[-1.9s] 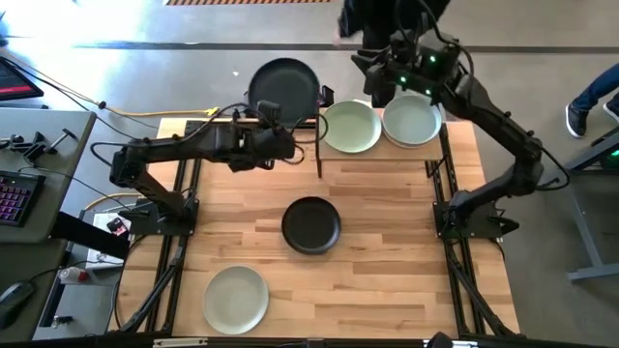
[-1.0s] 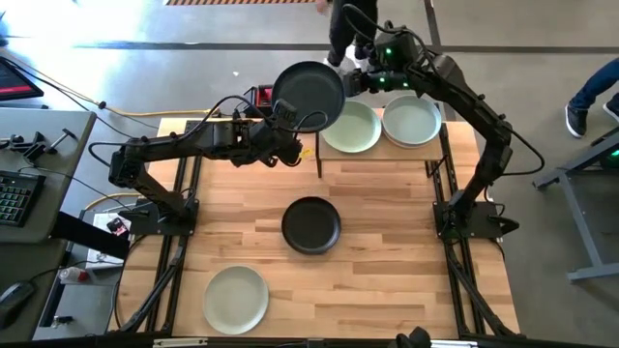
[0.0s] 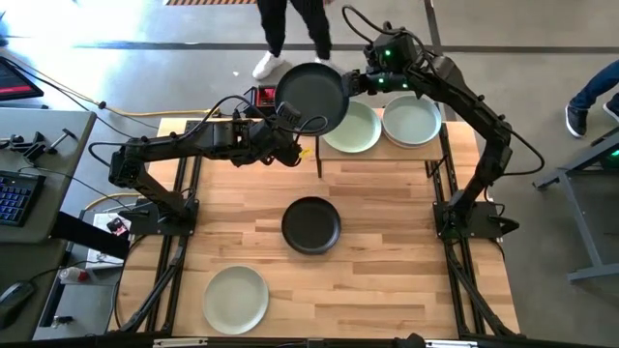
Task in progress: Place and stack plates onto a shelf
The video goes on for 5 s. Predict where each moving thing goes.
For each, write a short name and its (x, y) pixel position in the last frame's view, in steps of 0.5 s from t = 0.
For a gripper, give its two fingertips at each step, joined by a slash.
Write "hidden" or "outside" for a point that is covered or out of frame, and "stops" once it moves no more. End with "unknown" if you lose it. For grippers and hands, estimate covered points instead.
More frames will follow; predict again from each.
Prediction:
dark blue plate: (312, 99) (315, 97) (316, 97) (320, 93) (339, 89) (351, 101) (352, 119) (356, 115) (357, 105) (354, 115) (350, 122)
robot's left gripper: (294, 124)/(294, 124) (298, 121)/(297, 122) (298, 121)/(298, 122) (297, 115)/(296, 122) (284, 104)/(285, 113) (261, 104)/(264, 113) (248, 107)/(252, 116) (245, 104)/(250, 113) (244, 102)/(249, 110) stops
robot's right gripper: (343, 83)/(349, 82) (343, 95)/(349, 94) (345, 95)/(345, 95) (346, 92)/(346, 92) (365, 82)/(365, 82) (377, 97)/(377, 97) (375, 111)/(375, 111) (380, 106)/(380, 106) (378, 100)/(378, 100) (375, 110)/(375, 110) (372, 115)/(372, 115)

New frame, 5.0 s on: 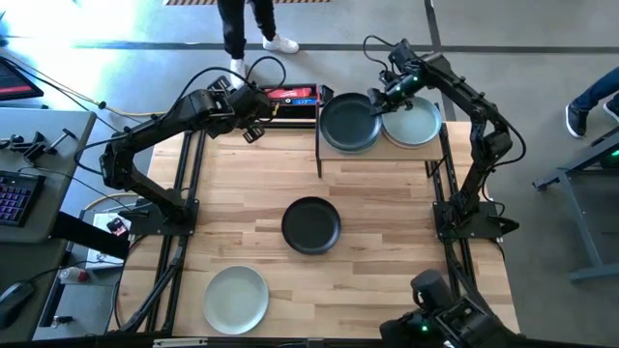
robot's left gripper: (242, 100)/(247, 108) (242, 100)/(247, 108) (242, 100)/(247, 108) (253, 113)/(258, 121) (244, 133)/(249, 140) (240, 144)/(245, 150) (239, 144)/(246, 150) (241, 149)/(248, 154) (245, 153)/(253, 157) (251, 155)/(258, 160) (253, 155)/(260, 159)
robot's right gripper: (372, 115)/(372, 115) (369, 115)/(373, 116) (379, 112)/(383, 113) (378, 143)/(383, 143) (362, 178)/(367, 176) (348, 207)/(354, 204) (346, 222)/(351, 220) (342, 224)/(347, 222) (338, 221)/(343, 220) (335, 223)/(340, 221) (335, 223)/(335, 223)

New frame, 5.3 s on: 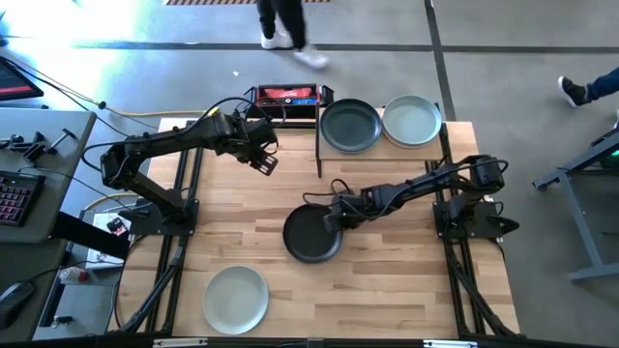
black plate: (312, 233) (318, 229) (325, 209) (336, 167) (349, 117) (350, 117) (350, 120) (351, 123) stops
robot's left gripper: (252, 155)/(259, 159) (253, 157)/(260, 162) (256, 161)/(262, 167) (254, 143)/(259, 151) (258, 121)/(263, 129) (253, 113)/(258, 121) stops
robot's right gripper: (337, 225)/(337, 225) (342, 218)/(342, 218) (350, 204)/(350, 204) (365, 157)/(365, 157) (379, 114)/(379, 114) (376, 117)/(376, 117) (376, 119)/(376, 119) (378, 123)/(378, 123) (376, 120)/(378, 121) stops

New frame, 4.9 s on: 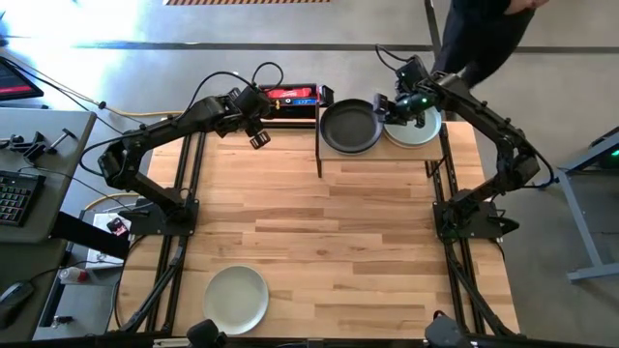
light grey plate: (236, 300) (236, 300) (236, 300) (236, 300) (236, 300) (236, 300) (236, 300) (236, 300) (236, 300) (235, 299) (242, 287)
robot's left gripper: (253, 114)/(258, 121) (253, 114)/(258, 121) (253, 114)/(258, 121) (253, 115)/(257, 122) (251, 148)/(255, 155) (252, 176)/(256, 183) (241, 217)/(242, 226) (229, 248)/(229, 257) (222, 264)/(222, 273) (224, 270)/(225, 279) (222, 278)/(223, 278)
robot's right gripper: (379, 121)/(382, 122) (380, 127)/(382, 128) (379, 129)/(382, 130) (379, 130)/(382, 130) (371, 141)/(373, 141) (361, 165)/(363, 164) (368, 187)/(370, 186) (368, 197)/(370, 195) stops

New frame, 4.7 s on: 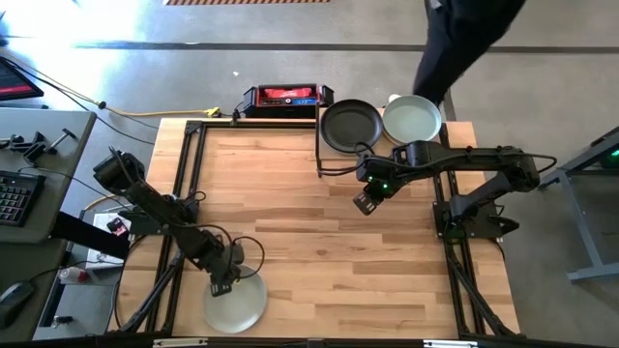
light grey plate: (235, 299) (247, 279) (262, 254) (277, 207) (278, 165) (271, 139) (273, 125) (275, 116) (282, 118) (290, 120) (293, 121)
robot's left gripper: (224, 271)/(225, 278) (225, 273)/(225, 273) (243, 235)/(243, 235) (259, 189)/(259, 189) (251, 150)/(251, 150) (243, 126)/(243, 126) (243, 107)/(243, 107) (250, 104)/(250, 104) (254, 107)/(254, 107) (264, 109)/(264, 110) (266, 109)/(266, 110)
robot's right gripper: (367, 197)/(369, 195) (367, 197)/(369, 195) (363, 192)/(365, 190) (350, 178)/(351, 176) (335, 147)/(337, 145) (329, 103)/(333, 100) (333, 76)/(337, 73) (324, 70)/(329, 67) (312, 97)/(317, 93) (313, 107)/(318, 104) (316, 107)/(316, 106)

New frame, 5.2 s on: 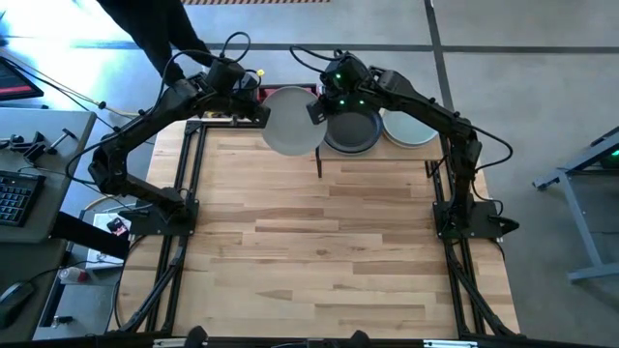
light grey plate: (293, 121) (295, 125) (326, 110) (349, 105) (352, 118) (354, 107) (353, 113) (352, 117) stops
robot's right gripper: (316, 107)/(316, 107) (319, 109)/(319, 109) (346, 89)/(346, 89) (371, 90)/(371, 90) (373, 102)/(373, 102) (377, 100)/(377, 100) (376, 110)/(376, 110) (378, 114)/(378, 114) stops

